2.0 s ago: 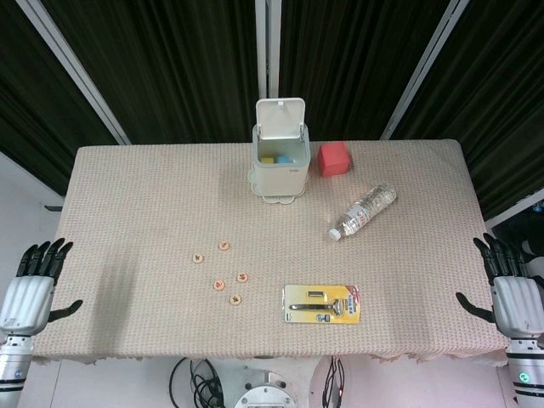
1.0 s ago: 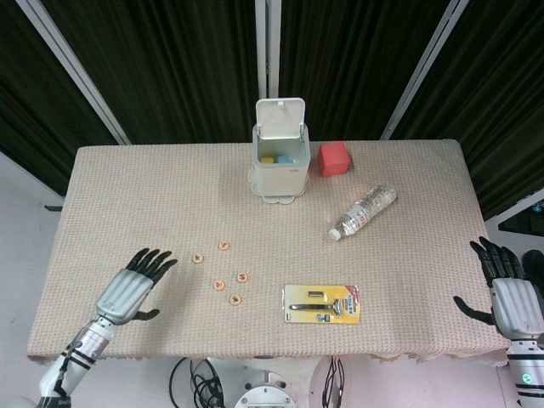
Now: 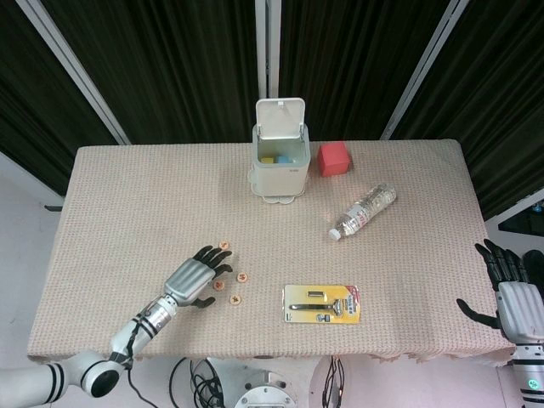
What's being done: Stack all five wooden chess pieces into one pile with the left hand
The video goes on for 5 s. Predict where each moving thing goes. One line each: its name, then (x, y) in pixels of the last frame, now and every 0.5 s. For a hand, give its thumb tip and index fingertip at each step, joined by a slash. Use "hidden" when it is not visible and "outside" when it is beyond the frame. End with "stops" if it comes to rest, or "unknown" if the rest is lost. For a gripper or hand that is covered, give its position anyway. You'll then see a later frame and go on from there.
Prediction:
round wooden chess piece: (218, 285) (218, 285) (218, 287) (216, 280) (199, 261) (196, 258) (196, 258) (196, 258) (196, 258) hidden hidden
left robot hand: (214, 298)/(231, 270) (217, 296)/(225, 278) (217, 293)/(221, 282) (215, 286)/(220, 275) (198, 268)/(202, 255) (195, 265)/(198, 252) (196, 264)/(199, 252) (197, 264)/(200, 251) (202, 263)/(210, 243) (220, 259)/(229, 240) (220, 255)/(227, 237)

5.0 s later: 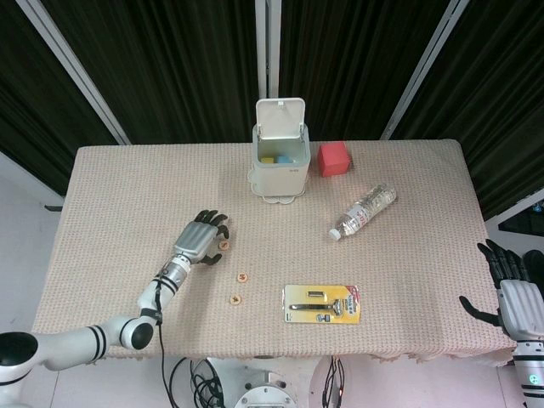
round wooden chess piece: (224, 245) (223, 247) (223, 248) (223, 244) (208, 250) (197, 256) stops
left robot hand: (220, 255)/(227, 237) (220, 254)/(224, 241) (221, 253)/(224, 243) (221, 250)/(224, 239) (207, 256)/(210, 244) (195, 263)/(198, 250) (195, 263)/(198, 251) (195, 263)/(197, 251) (195, 263)/(200, 246) (196, 268)/(203, 249) (195, 269)/(201, 251)

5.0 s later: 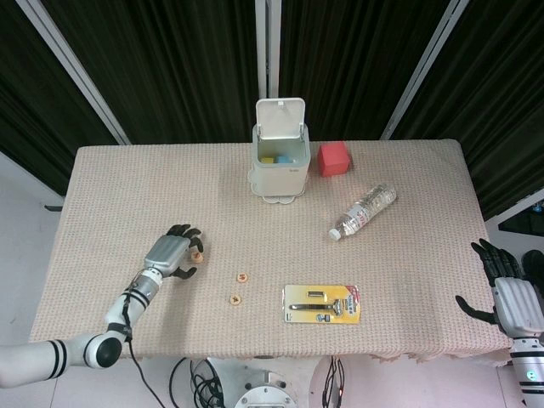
round wooden chess piece: (242, 277) (242, 277) (242, 277) (242, 277) (242, 277) (242, 277) (242, 278) (239, 276) (233, 271) (209, 257) (200, 256)
left robot hand: (195, 269)/(201, 251) (195, 269)/(201, 251) (203, 270)/(210, 251) (224, 277)/(232, 259) (234, 286)/(243, 267) (241, 287)/(247, 270) (241, 284)/(245, 271) (238, 282)/(241, 271) (230, 277)/(234, 265) (206, 263)/(209, 251) (199, 262)/(201, 250)

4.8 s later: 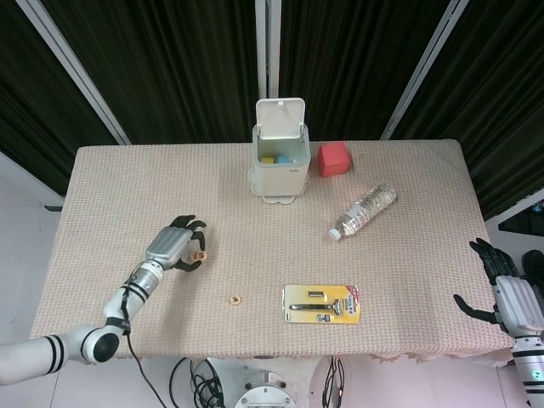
left robot hand: (200, 262)/(202, 250) (197, 263)/(200, 251) (195, 262)/(197, 250) (193, 261)/(197, 247) (196, 263)/(203, 244) (197, 265)/(205, 246) (196, 267)/(201, 252) (203, 269)/(210, 253) (226, 295)/(236, 276) (230, 311)/(243, 291) (230, 309)/(239, 292)

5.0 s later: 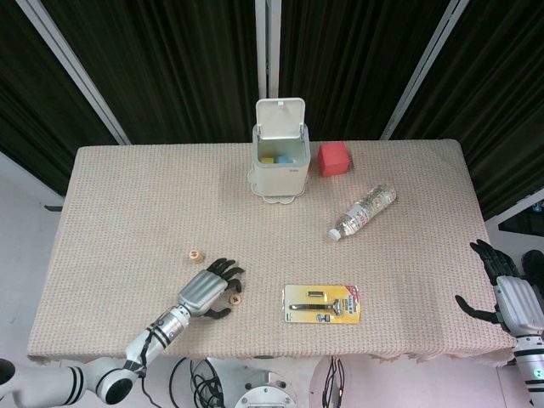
round wooden chess piece: (235, 299) (235, 299) (234, 301) (231, 303) (231, 296) (218, 271) (204, 255) (197, 254) stops
left robot hand: (230, 309)/(239, 292) (230, 308)/(237, 292) (230, 309)/(237, 295) (229, 309)/(236, 297) (228, 302)/(234, 290) (216, 278)/(221, 265) (203, 261)/(206, 248) (197, 260)/(199, 248) stops

